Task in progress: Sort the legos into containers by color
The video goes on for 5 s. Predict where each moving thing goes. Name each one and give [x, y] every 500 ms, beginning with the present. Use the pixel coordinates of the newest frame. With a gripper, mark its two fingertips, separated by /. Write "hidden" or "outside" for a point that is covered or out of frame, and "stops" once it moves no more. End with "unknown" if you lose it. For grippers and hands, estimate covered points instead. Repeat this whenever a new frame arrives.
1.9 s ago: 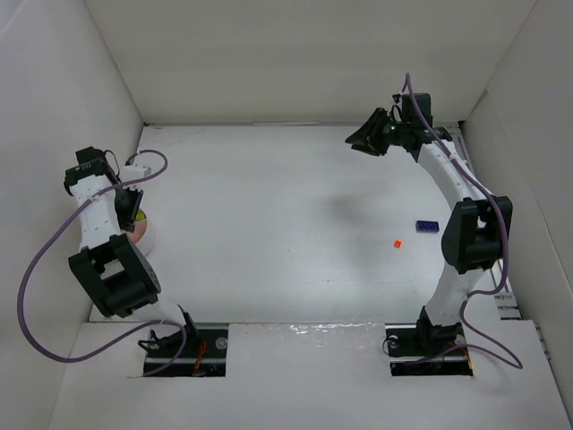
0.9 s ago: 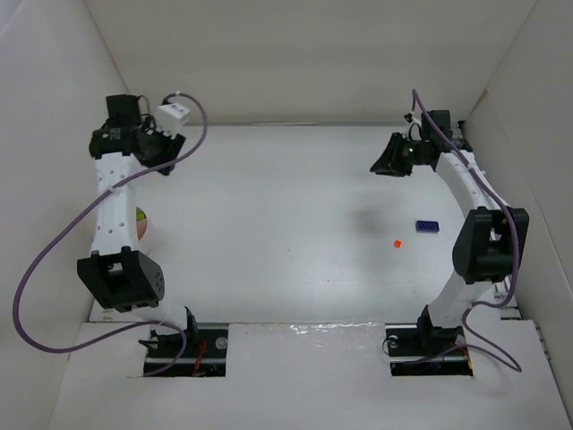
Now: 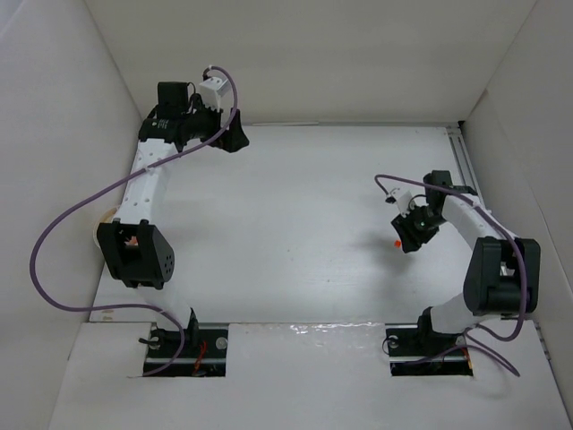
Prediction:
small orange lego brick: [397, 244] hidden hidden hidden hidden hidden [292, 166] [281, 161] [276, 170] stops
robot's left gripper: [224, 131]/[249, 142] [224, 134]/[249, 144] [221, 134]/[247, 143] [219, 134]/[246, 142] [221, 141]/[247, 149] [241, 161]/[253, 157] [259, 158]/[263, 149] [271, 173]/[271, 164] [272, 170]/[272, 164] [278, 173]/[277, 167] [280, 174]/[280, 169]
robot's right gripper: [404, 251]/[412, 243] [397, 251]/[404, 239] [396, 245]/[400, 236] [396, 245]/[399, 238] [391, 239]/[392, 237] [331, 169]/[333, 168] [293, 175]/[294, 173] [278, 164]/[279, 161] [272, 175]/[274, 172] stops

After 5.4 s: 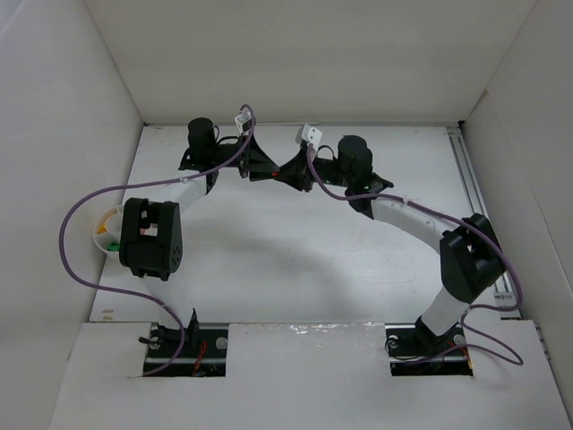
small orange lego brick: [275, 173] [275, 173] [260, 169] [239, 143] hidden [146, 226] [134, 225] [126, 223] [126, 225] hidden hidden
robot's left gripper: [280, 174]/[280, 169] [278, 173]/[278, 170] [261, 166]/[260, 163] [237, 140]/[240, 139] [195, 181]/[200, 181] [156, 219]/[162, 220] [134, 227]/[140, 228] [126, 221]/[132, 221] [126, 223]/[132, 223] [129, 226]/[137, 227] [131, 221]/[143, 222]
robot's right gripper: [273, 175]/[275, 172] [274, 174]/[275, 171] [283, 184]/[291, 167] [297, 184]/[307, 170] [319, 174]/[333, 168] [333, 175]/[345, 172] [334, 172]/[346, 169] [340, 168]/[352, 166] stops

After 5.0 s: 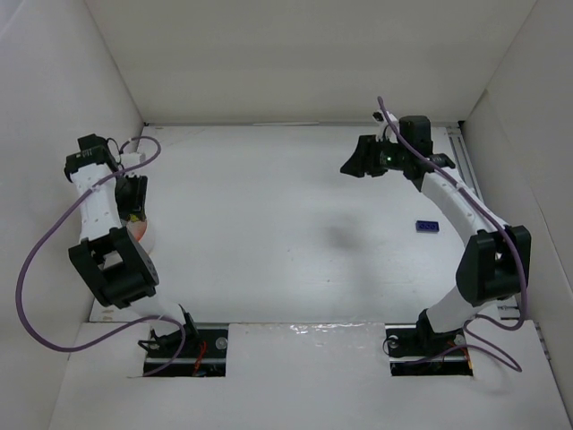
dark blue lego brick: [427, 227] [427, 227] [427, 227] [427, 227] [419, 222] [375, 195] [314, 177] [288, 170] [281, 174] [278, 175] [276, 175]
robot's left gripper: [131, 217]/[144, 217] [191, 144]/[219, 158] [223, 142]/[246, 153] [222, 141]/[246, 151] [218, 144]/[243, 152] [217, 156]/[239, 162] [245, 166]/[261, 166] [264, 169]/[278, 168] [269, 166]/[277, 165] [275, 168]/[280, 167] [276, 166]/[279, 166]
robot's right gripper: [342, 168]/[354, 167] [403, 197]/[417, 190] [435, 228]/[445, 211] [435, 236]/[439, 218] [432, 232]/[435, 221] [411, 223]/[413, 216] [310, 185]/[314, 178] [289, 181]/[293, 174] [284, 187]/[289, 179] [283, 184]/[288, 177] [282, 182]/[287, 175]

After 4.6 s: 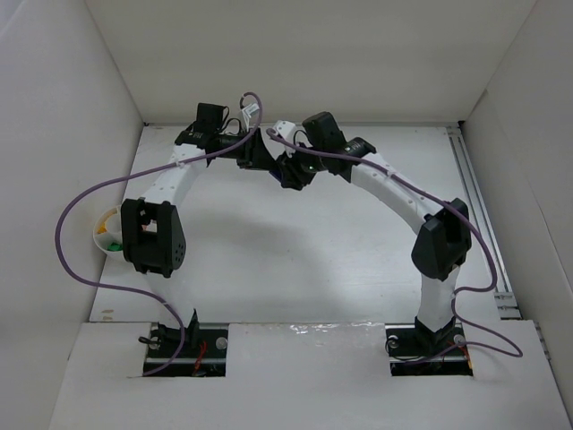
dark blue lego brick: [278, 175] [275, 175] [241, 174] [167, 178] [125, 207] [110, 217] [111, 217] [113, 216] [112, 218] hidden hidden
robot's left gripper: [276, 168]/[280, 167] [275, 166]/[278, 166] [250, 164]/[254, 164] [153, 172]/[157, 172] [113, 200]/[119, 199] [103, 209]/[108, 208] [104, 208]/[109, 207] [107, 206]/[112, 206] [103, 208]/[111, 208] [99, 191]/[117, 189] [188, 138]/[219, 149]
robot's right gripper: [282, 184]/[287, 177] [279, 185]/[288, 173] [307, 173]/[326, 155] [317, 169]/[336, 162] [312, 162]/[331, 157] [315, 154]/[334, 152] [317, 150]/[335, 149] [317, 153]/[335, 152] [316, 152]/[334, 152] [316, 152]/[334, 152] [350, 148]/[370, 151]

